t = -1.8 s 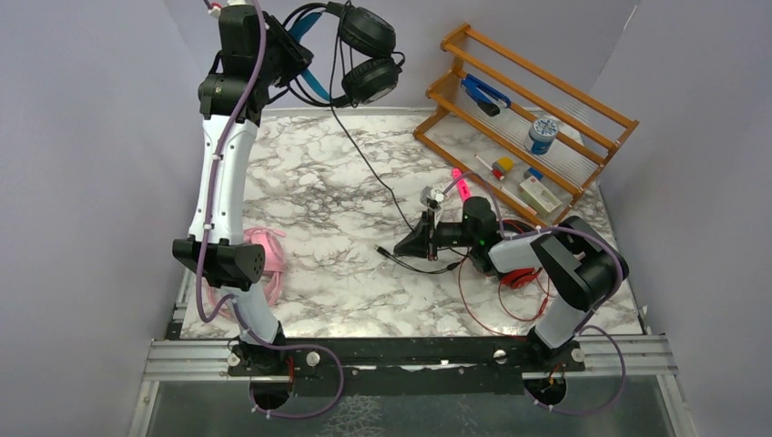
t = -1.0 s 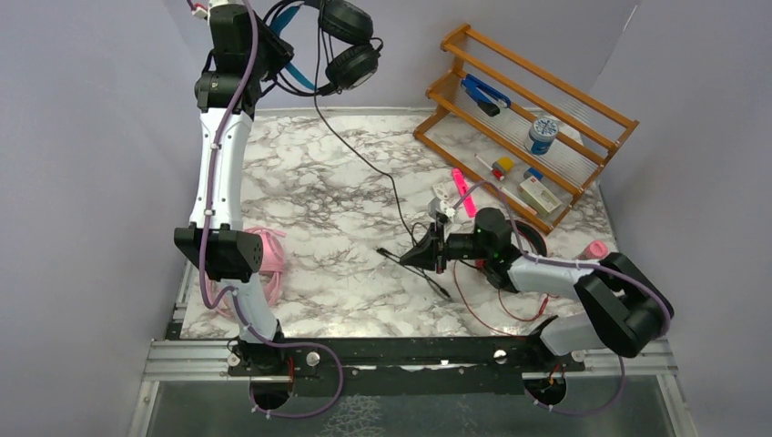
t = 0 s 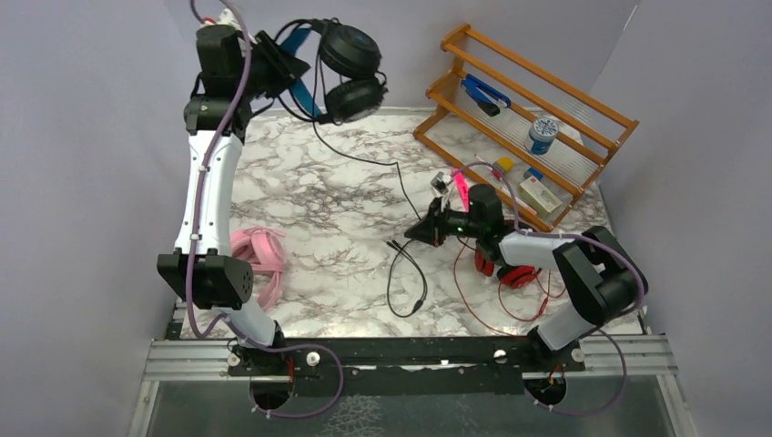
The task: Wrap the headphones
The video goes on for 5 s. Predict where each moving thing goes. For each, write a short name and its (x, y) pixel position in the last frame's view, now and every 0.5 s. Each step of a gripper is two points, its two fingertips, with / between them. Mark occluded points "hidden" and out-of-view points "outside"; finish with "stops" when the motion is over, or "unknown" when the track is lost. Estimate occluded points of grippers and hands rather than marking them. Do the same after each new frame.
black and blue headphones: (332, 70) (361, 163) (370, 204) (371, 192) (384, 145) (392, 114) (395, 99) (404, 95) (403, 122) (380, 104) (379, 108)
robot's left gripper: (299, 72)/(309, 65) (327, 129)/(339, 129) (329, 174)/(343, 178) (315, 164)/(328, 166) (324, 126)/(337, 124) (337, 110)/(349, 105) (347, 96)/(360, 89) (371, 82)/(381, 76) (376, 99)/(386, 96) (334, 88)/(346, 83) (346, 74)/(357, 71)
robot's right gripper: (406, 233)/(406, 232) (438, 187)/(438, 187) (436, 151)/(436, 150) (416, 147)/(416, 147) (375, 195)/(375, 195) (376, 217)/(378, 216) (380, 222)/(384, 217) (360, 222)/(360, 222) (395, 216)/(395, 216) (387, 260)/(387, 260) (398, 247)/(398, 247)

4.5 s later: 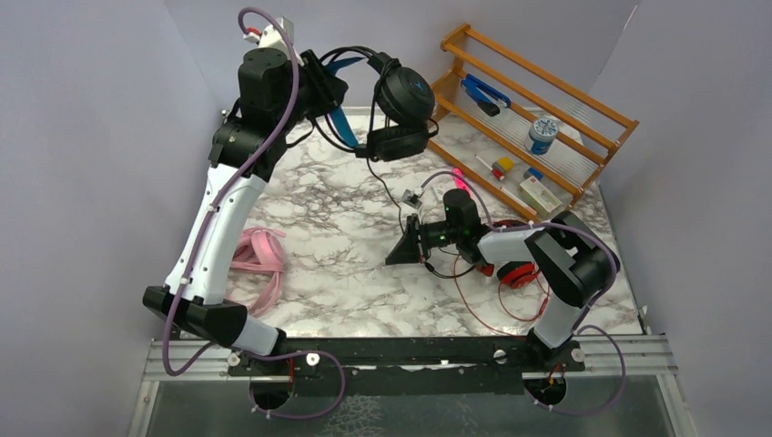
black and blue headphones: (380, 104) (379, 108) (372, 190) (366, 199) (383, 154) (394, 134) (396, 121) (394, 107) (393, 99) stops
robot's left gripper: (334, 89)/(346, 84) (345, 74)/(357, 70) (346, 159)/(359, 163) (315, 170)/(328, 173) (323, 134)/(336, 132) (343, 124)/(355, 118) (350, 126)/(361, 119) (348, 110)/(358, 101) (352, 104)/(361, 95) stops
robot's right gripper: (387, 260)/(387, 259) (398, 248)/(398, 248) (419, 193)/(420, 193) (409, 160)/(409, 160) (367, 188)/(367, 188) (379, 198)/(380, 197) (379, 196)/(381, 194) (376, 210)/(381, 206) (374, 214)/(384, 203) (391, 209)/(408, 194) (387, 210)/(402, 195)

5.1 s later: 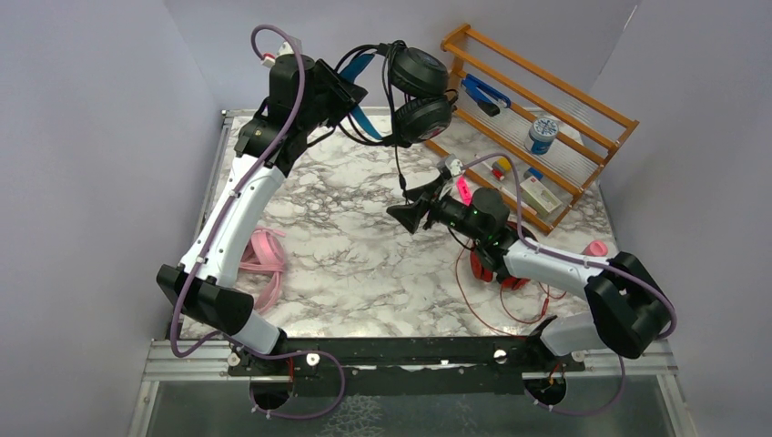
black and blue headphones: (396, 94) (396, 102) (401, 144) (384, 211) (376, 226) (377, 227) (373, 210) (376, 199) (379, 188) stops
robot's left gripper: (356, 100)/(365, 91) (359, 100)/(368, 91) (373, 126)/(383, 122) (344, 221)/(351, 220) (336, 239)/(338, 238) (338, 242)/(339, 242) (336, 227)/(338, 227) (338, 216)/(340, 215) (340, 207)/(342, 206) stops
robot's right gripper: (388, 207)/(402, 193) (386, 196)/(389, 191) (402, 186)/(402, 186) (400, 211)/(401, 210) (398, 237)/(399, 236) (397, 240)/(405, 237) (414, 242)/(434, 238) (417, 216)/(439, 229) (407, 220)/(426, 246) (409, 225)/(425, 252) (412, 236)/(418, 249)

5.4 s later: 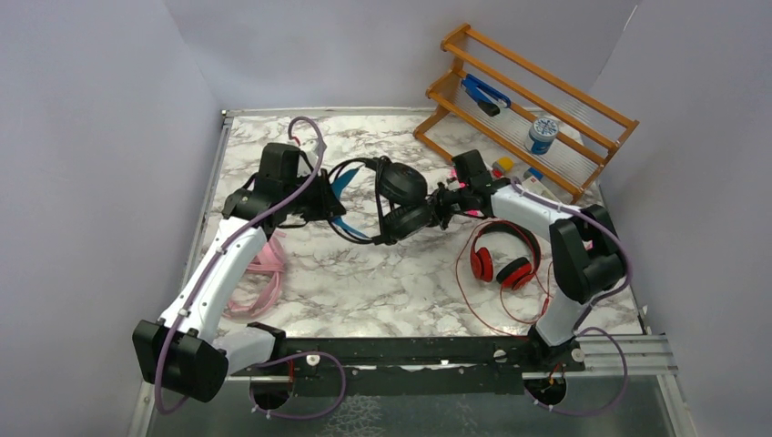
black and blue headphones: (382, 200) (375, 227) (376, 244) (375, 258) (373, 260) (369, 264) (367, 265) (365, 269) stops
robot's left gripper: (344, 211)/(346, 211) (338, 245)/(340, 245) (340, 262)/(341, 262) (339, 278)/(341, 278) (337, 281)/(340, 281) (322, 284)/(343, 282) (317, 254)/(349, 250) (324, 199)/(359, 200) (325, 183)/(360, 192) (332, 187)/(365, 202) (338, 189)/(371, 198)
robot's right gripper: (405, 222)/(405, 222) (390, 214)/(390, 214) (387, 228)/(388, 229) (387, 223)/(390, 224) (385, 203)/(400, 202) (393, 200)/(412, 196) (402, 219)/(421, 214) (384, 244)/(403, 241) (420, 223)/(449, 219) (473, 259)/(497, 263) (458, 248)/(470, 247)

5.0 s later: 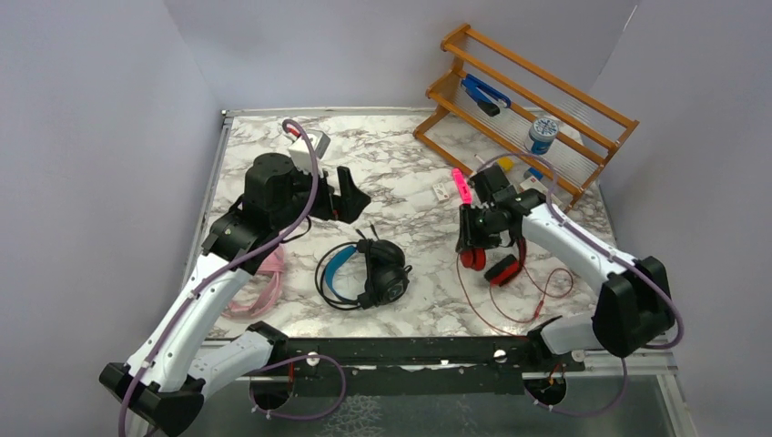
red headphones: (495, 250) (440, 157) (431, 149) (428, 155) (436, 149) (443, 146) (436, 157) (431, 170) (428, 168) (428, 169) (414, 142)
robot's left gripper: (338, 189)/(371, 198) (345, 160)/(378, 163) (372, 158)/(397, 175) (393, 162)/(407, 173) (405, 134)/(405, 134) (414, 211)/(432, 228) (352, 120)/(387, 130) (389, 129)/(419, 132) (403, 146)/(430, 153) (412, 143)/(423, 146) (400, 127)/(412, 130)
robot's right gripper: (459, 249)/(471, 249) (419, 194)/(425, 183) (412, 193)/(416, 179) (415, 202)/(418, 187) (414, 192)/(420, 180) (421, 174)/(429, 163) (421, 194)/(427, 181) (416, 206)/(420, 192) (416, 205)/(419, 192) (413, 207)/(417, 194) (405, 231)/(424, 210)

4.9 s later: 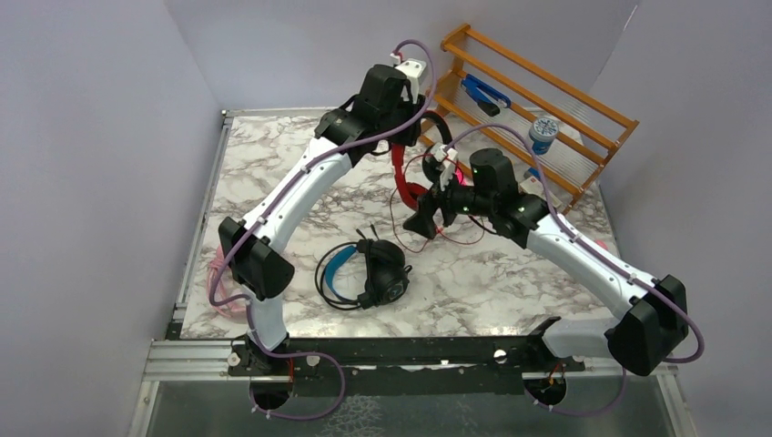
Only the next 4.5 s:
red headphones: (423, 158) (372, 74) (339, 34) (367, 36) (390, 41) (397, 44) (399, 43) (403, 38) (404, 37) (420, 88)
robot's left gripper: (406, 126)/(418, 130) (341, 62)/(356, 61) (299, 22)/(314, 16) (310, 17)/(320, 9) (356, 31)/(357, 22) (368, 30)/(365, 21) (370, 28)/(367, 19) (376, 25)/(373, 16) (377, 19)/(374, 10) (387, 34)/(384, 29)
robot's right gripper: (404, 225)/(422, 201) (417, 273)/(442, 267) (434, 261)/(467, 264) (405, 189)/(431, 178) (401, 167)/(423, 150) (393, 163)/(409, 143) (420, 178)/(440, 156) (411, 202)/(424, 177) (393, 189)/(404, 163) (390, 148)/(390, 148)

